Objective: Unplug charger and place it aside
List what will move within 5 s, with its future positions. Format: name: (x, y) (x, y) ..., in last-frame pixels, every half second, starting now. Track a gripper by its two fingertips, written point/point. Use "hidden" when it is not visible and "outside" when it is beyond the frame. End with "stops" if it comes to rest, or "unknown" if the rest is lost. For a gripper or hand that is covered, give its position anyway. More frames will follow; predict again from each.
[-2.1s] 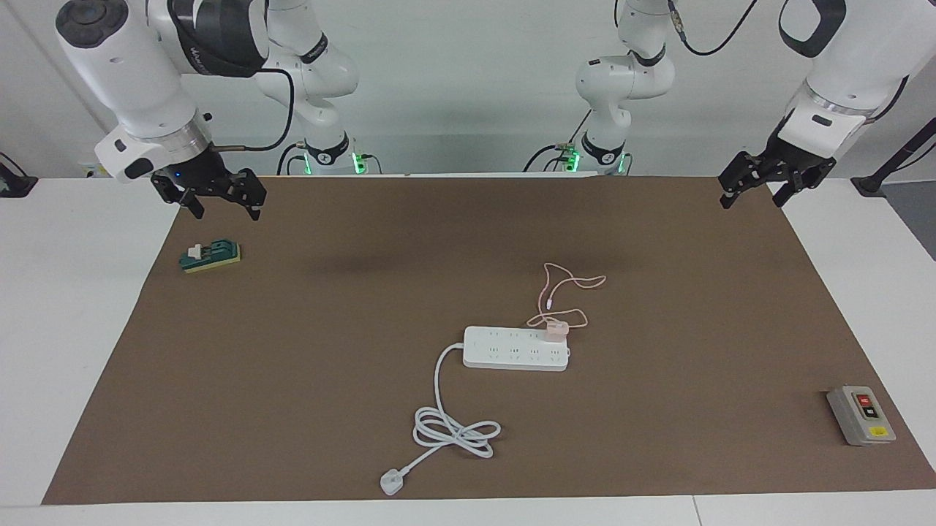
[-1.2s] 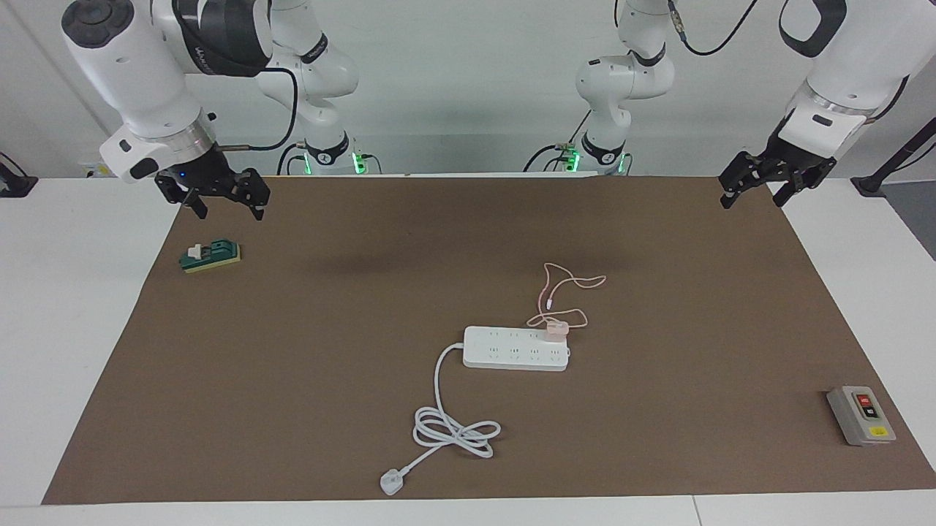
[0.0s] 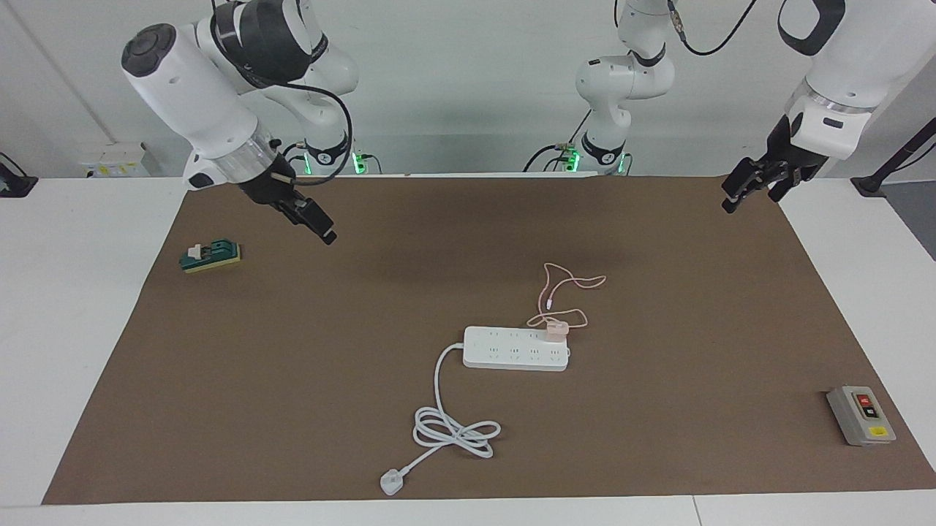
robot's left gripper: (731, 209)/(772, 197) (707, 229)/(725, 199) (660, 268)/(660, 229) (617, 318)/(608, 277) (582, 344)/(575, 303) (568, 350)/(563, 310) (551, 354)/(547, 315) (557, 343)/(554, 305) (562, 343)/(558, 308) (561, 343)/(558, 311) (558, 341)/(557, 327)
robot's right gripper: (301, 222)/(331, 240) (390, 249)/(407, 279) (428, 283)/(437, 317) (459, 303)/(464, 338) (462, 317)/(467, 355) (475, 315)/(482, 351) (474, 319)/(480, 355) (472, 322)/(480, 358) (472, 328)/(479, 363) (477, 327)/(484, 363) (480, 328)/(487, 362)

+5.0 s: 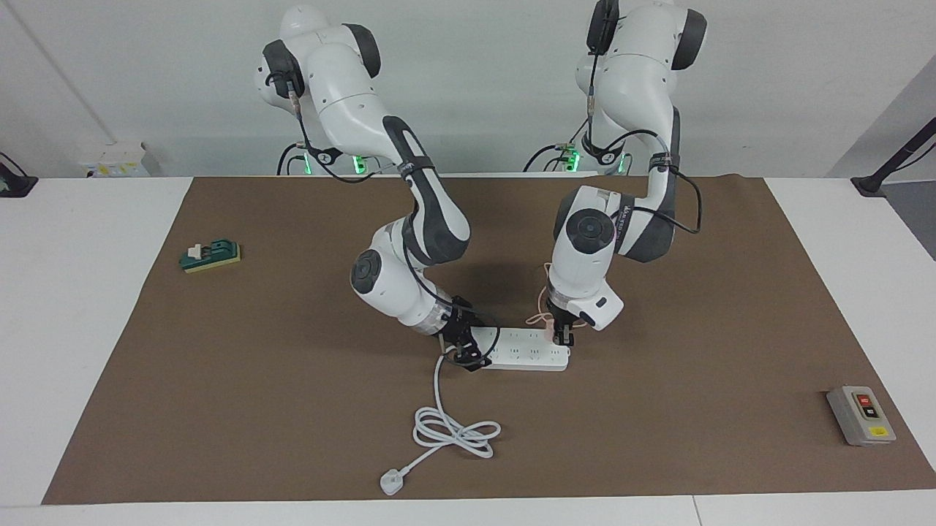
pink charger with cable: (557, 330) (557, 330) (560, 324) (584, 292) (627, 257) (662, 240) (695, 237) (725, 240) (732, 252) (747, 250) (709, 266)
robot's left gripper: (558, 342)/(557, 327) (558, 341)/(557, 329) (560, 338)/(560, 325) (584, 299)/(587, 286) (630, 260)/(639, 248) (670, 246)/(680, 236) (700, 229)/(711, 219) (719, 249)/(732, 242) (729, 256)/(741, 254) (736, 253)/(746, 254) (701, 269)/(708, 272)
robot's right gripper: (480, 328)/(487, 362) (481, 328)/(487, 362) (481, 328)/(487, 362) (481, 328)/(487, 362) (480, 329)/(488, 363) (459, 325)/(475, 356) (380, 298)/(407, 327) (341, 281)/(375, 304) (278, 268)/(319, 281) (277, 250)/(320, 263) (275, 228)/(319, 235)

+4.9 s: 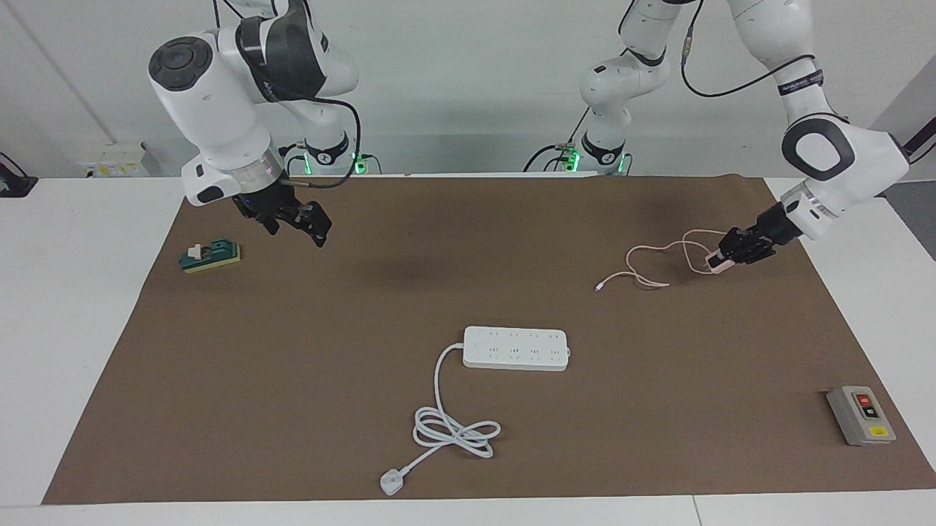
pink charger with cable: (721, 263) (689, 271) stops
robot's left gripper: (712, 266)/(720, 268) (676, 275)/(682, 280) (681, 272)/(687, 278) (685, 270)/(692, 276) (695, 258)/(715, 273) (751, 218)/(780, 223) (761, 199)/(799, 186) (768, 198)/(807, 184) (744, 197)/(785, 185) (730, 194)/(777, 188) (721, 197)/(769, 195)
robot's right gripper: (277, 231)/(320, 241) (261, 233)/(306, 237) (262, 235)/(308, 239) (256, 235)/(302, 240) (242, 235)/(288, 242) (240, 235)/(286, 242) (207, 233)/(253, 240) (190, 233)/(239, 237) stops

